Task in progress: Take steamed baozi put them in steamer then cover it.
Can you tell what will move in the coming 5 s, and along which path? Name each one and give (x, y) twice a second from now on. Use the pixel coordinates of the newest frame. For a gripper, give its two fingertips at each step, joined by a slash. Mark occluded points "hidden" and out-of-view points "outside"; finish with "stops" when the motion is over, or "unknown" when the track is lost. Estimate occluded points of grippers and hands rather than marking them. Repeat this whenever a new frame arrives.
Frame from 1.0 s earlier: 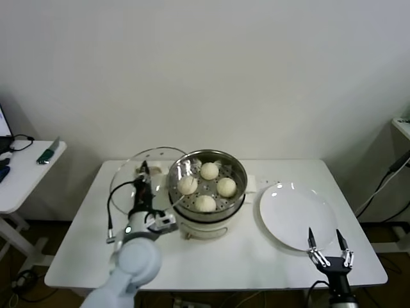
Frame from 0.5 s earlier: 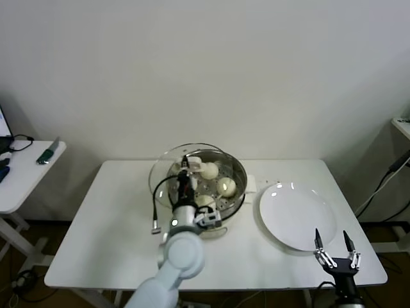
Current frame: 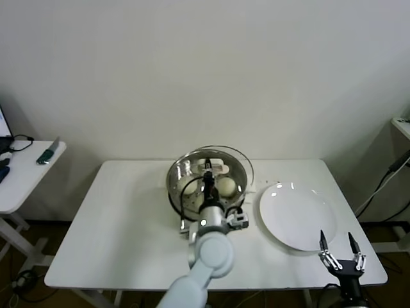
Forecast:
robot's left gripper: (207, 157)/(207, 158) (209, 158)/(209, 160) (207, 159)/(207, 160) (204, 159)/(204, 160) (201, 161)/(201, 163) (202, 161)/(203, 166) (199, 157)/(203, 173) (166, 158)/(182, 175) (126, 178)/(154, 185) (110, 212)/(138, 213) (111, 234)/(139, 232)
robot's right gripper: (350, 234)/(321, 230) (355, 235)/(326, 231) (353, 234)/(325, 231) (352, 234)/(324, 230) (351, 234)/(324, 230) (350, 234)/(322, 230) (345, 233)/(318, 229) (343, 232)/(316, 227) (337, 235)/(311, 230) (330, 237)/(304, 233) (326, 238)/(300, 235)

